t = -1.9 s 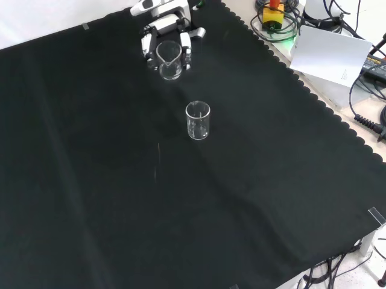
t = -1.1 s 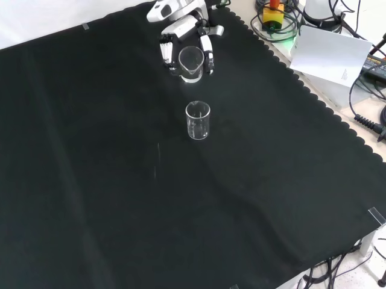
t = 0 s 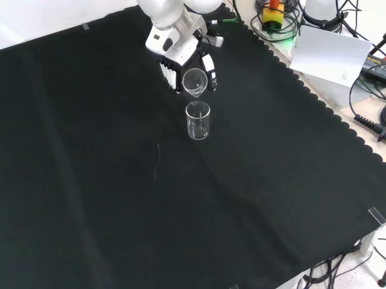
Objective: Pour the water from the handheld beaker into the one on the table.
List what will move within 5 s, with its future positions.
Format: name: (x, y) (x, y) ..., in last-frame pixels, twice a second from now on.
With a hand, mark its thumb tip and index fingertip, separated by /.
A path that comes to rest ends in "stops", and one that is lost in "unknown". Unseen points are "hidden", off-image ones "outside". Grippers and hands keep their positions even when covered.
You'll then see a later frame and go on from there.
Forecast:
white five-fingered robot hand: (213, 89)/(179, 92) (215, 90)/(180, 95) (215, 91)/(180, 96) (215, 90)/(181, 97) (217, 90)/(182, 98) (218, 90)/(183, 99) stops

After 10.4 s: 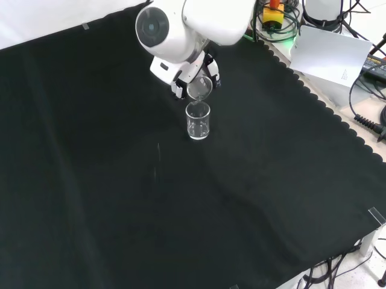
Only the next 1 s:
clear glass beaker: (198, 83) (192, 77) (186, 71)
white five-fingered robot hand: (218, 85)/(182, 98) (212, 82)/(176, 91) (206, 78)/(171, 85)

